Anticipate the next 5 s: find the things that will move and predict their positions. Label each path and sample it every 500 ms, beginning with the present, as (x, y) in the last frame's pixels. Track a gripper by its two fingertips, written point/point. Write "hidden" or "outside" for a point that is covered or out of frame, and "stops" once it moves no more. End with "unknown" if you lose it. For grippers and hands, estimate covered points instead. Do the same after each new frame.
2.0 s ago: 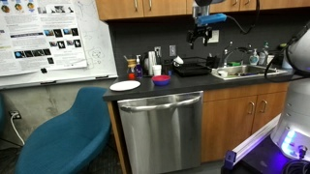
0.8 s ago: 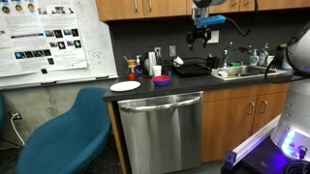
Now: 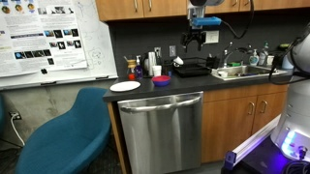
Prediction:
gripper: (198, 51)/(186, 53) (190, 56)/(177, 56) (182, 60)/(171, 60) (174, 69)/(164, 69) (167, 69)/(158, 70) (162, 67)/(153, 68) (164, 64)/(156, 65) (169, 65)/(160, 67) (171, 69)/(162, 71) (171, 72)/(161, 74) (173, 74)/(163, 75)

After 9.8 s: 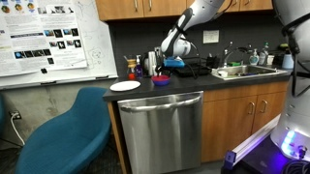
translucent pink bowl: (160, 79) (160, 79) (159, 79) (159, 79) (159, 79) (158, 79) (156, 79) (154, 78) (152, 78) (152, 74) (155, 63)
red bowl: (161, 80) (160, 80) (160, 80) (159, 80) (159, 80) (158, 80) (157, 80) (156, 80) (154, 81) stops
blue bowl: (161, 81) (160, 81) (160, 81) (159, 81) (159, 81) (158, 81) (157, 82) (156, 82) (154, 82) stops
gripper: (168, 77)/(158, 77) (168, 77)/(157, 77) (166, 77)/(155, 77) (165, 77)/(155, 76) (166, 77)/(156, 77) (166, 78)/(156, 77) (164, 79)/(158, 79) (161, 79)/(160, 79) (160, 78)/(159, 78) (157, 75)/(157, 75) (158, 66)/(158, 66)

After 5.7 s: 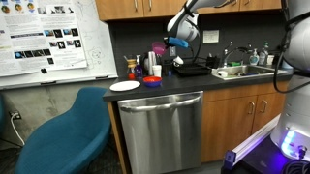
translucent pink bowl: (159, 48) (173, 50) (179, 50) (180, 55) (182, 58) (184, 58) (184, 59) (187, 64) (187, 67) stops
gripper: (166, 49)/(166, 49) (180, 50)/(180, 50) (186, 50)/(186, 50) (187, 55)/(187, 55) (191, 57)/(190, 57) (190, 55)/(190, 55) (190, 56)/(190, 56) (193, 57)/(192, 58) (193, 59)/(186, 60) (185, 51)/(175, 51) (175, 53)/(165, 53)

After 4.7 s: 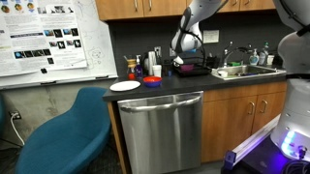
gripper: (183, 50)/(173, 50) (169, 57)/(158, 56) (165, 67)/(154, 64) (175, 75)/(164, 72) (171, 76)/(160, 73) (167, 78)/(157, 77) (163, 78)/(153, 77) (162, 76)/(154, 77) (162, 77)/(155, 78) (163, 79)/(160, 79) (158, 82)/(158, 82)

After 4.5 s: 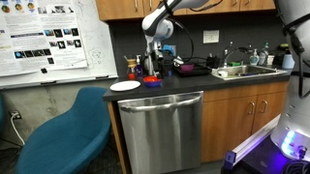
gripper: (163, 79)/(160, 79) (158, 82)/(158, 82) (155, 79)/(158, 79) (152, 78)/(156, 79) (153, 80)/(157, 81) (154, 81)/(157, 82) (153, 81)/(156, 82) (152, 80)/(155, 81) (153, 81)/(156, 82) stops

